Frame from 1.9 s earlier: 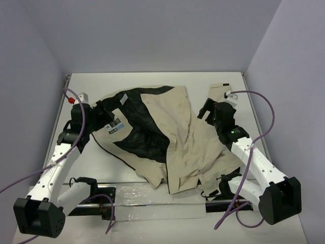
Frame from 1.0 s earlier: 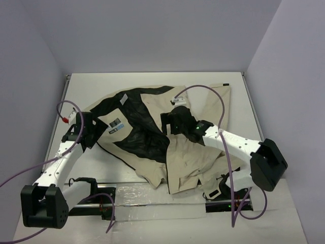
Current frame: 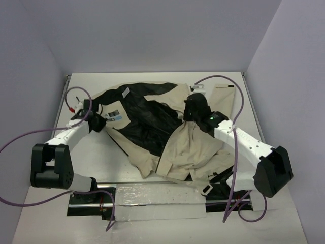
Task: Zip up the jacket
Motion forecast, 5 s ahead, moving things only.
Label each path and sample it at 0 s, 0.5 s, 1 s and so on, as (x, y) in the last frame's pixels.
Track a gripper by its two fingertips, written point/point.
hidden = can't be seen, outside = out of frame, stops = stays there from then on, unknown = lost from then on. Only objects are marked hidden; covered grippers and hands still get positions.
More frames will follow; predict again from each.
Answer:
beige jacket with black lining: (166, 133) (161, 130) (159, 130) (159, 130) (159, 130) (160, 130) (160, 132) (160, 132) (160, 132) (164, 129) (164, 131)
robot's left gripper: (103, 125)/(103, 125) (96, 109)/(96, 109) (97, 112)/(97, 112) (95, 112)/(95, 112) (96, 114)/(96, 114) (96, 114)/(96, 114) (95, 113)/(95, 113) (97, 113)/(97, 113) (96, 113)/(96, 113) (95, 114)/(95, 114) (104, 110)/(104, 110)
robot's right gripper: (185, 113)/(185, 113) (189, 112)/(205, 115) (201, 128)/(207, 130) (226, 116)/(226, 116) (166, 108)/(181, 107) (167, 119)/(167, 119) (199, 111)/(199, 111) (174, 106)/(190, 106) (166, 104)/(181, 103) (198, 90)/(198, 90) (201, 86)/(214, 93)

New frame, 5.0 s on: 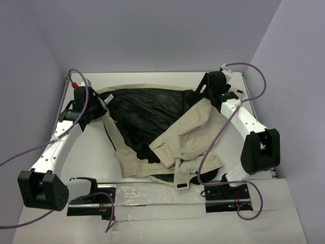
beige jacket with black lining: (165, 131) (172, 132) stops
robot's left gripper: (105, 110)/(105, 110) (146, 104)/(158, 104) (133, 106)/(146, 102) (110, 107)/(117, 98) (111, 103)/(117, 96) (114, 102)/(120, 96) (119, 98)/(119, 98) (156, 75)/(167, 69) (133, 105)/(147, 99) (123, 146)/(136, 140) (128, 147)/(128, 147)
robot's right gripper: (200, 88)/(214, 95) (210, 88)/(226, 96) (210, 99)/(226, 107) (207, 100)/(223, 107) (207, 100)/(224, 107) (206, 103)/(222, 109) (205, 103)/(221, 109) (207, 105)/(223, 112) (197, 114)/(212, 119) (168, 97)/(182, 102) (156, 97)/(167, 103)

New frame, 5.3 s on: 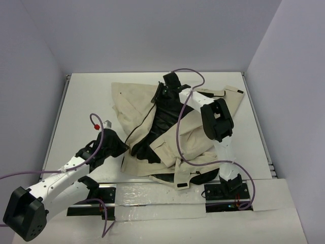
robot's left gripper: (128, 147)/(128, 147) (125, 146)/(126, 145) (107, 120)/(121, 112) (125, 112)/(141, 107) (136, 118)/(151, 115) (148, 111)/(163, 111) (156, 115)/(169, 117) (156, 106)/(156, 106) (148, 96)/(148, 96) (151, 96)/(151, 96) (151, 96)/(151, 96)
robot's right gripper: (151, 102)/(155, 104) (154, 100)/(154, 100) (153, 136)/(155, 136) (151, 125)/(163, 129) (164, 110)/(175, 116) (178, 110)/(189, 117) (192, 115)/(204, 123) (184, 111)/(197, 118) (162, 93)/(172, 97) (158, 93)/(167, 97) (155, 91)/(161, 95)

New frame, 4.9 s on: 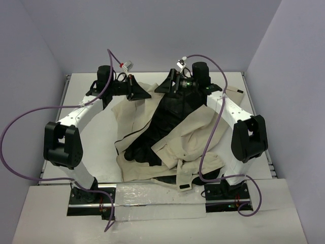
robot's left gripper: (151, 96)/(151, 96) (149, 95)/(149, 95) (149, 97)/(149, 97) (144, 95)/(150, 91) (152, 90)/(154, 85) (162, 92)/(162, 88) (161, 89)/(161, 89) (157, 97)/(158, 91) (155, 101)/(156, 100) (157, 97)/(158, 97) (159, 96)/(158, 96)
robot's right gripper: (155, 91)/(162, 95) (157, 94)/(160, 97) (159, 94)/(159, 94) (160, 95)/(161, 96) (159, 96)/(159, 96) (157, 96)/(158, 97) (157, 98)/(157, 98) (157, 99)/(157, 99) (157, 97)/(157, 97) stops

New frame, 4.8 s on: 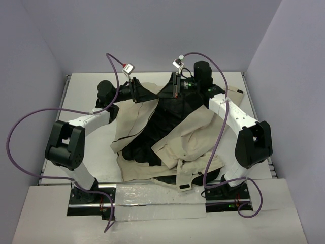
robot's left gripper: (158, 96)/(158, 96) (158, 97)/(158, 96) (158, 97)/(158, 97) (157, 97)/(157, 96) (158, 98)/(157, 98) (158, 100)/(158, 100) (157, 102)/(157, 102) (154, 98)/(154, 98) (153, 95)/(153, 95) (152, 94)/(152, 94) (137, 80)/(137, 80)
robot's right gripper: (156, 97)/(156, 97) (155, 96)/(155, 97) (155, 96)/(155, 96) (154, 95)/(155, 95) (154, 95)/(154, 95) (154, 94)/(154, 94) (155, 81)/(165, 84) (192, 76)/(206, 84) (210, 97)/(223, 108) (209, 97)/(213, 101) (177, 106)/(178, 106)

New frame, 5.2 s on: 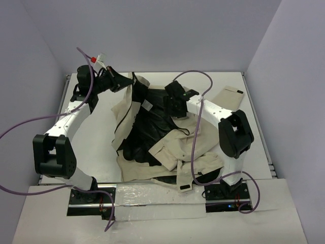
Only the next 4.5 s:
robot's left gripper: (133, 80)/(133, 80) (131, 85)/(131, 85) (131, 85)/(131, 85) stops
robot's right gripper: (167, 117)/(178, 117) (170, 92)/(181, 94) (183, 92)/(193, 96) (183, 97)/(187, 98) (183, 98)/(183, 98) (183, 96)/(183, 96) (176, 91)/(186, 94) (179, 102)/(179, 102) (182, 90)/(182, 90) (171, 103)/(182, 105)

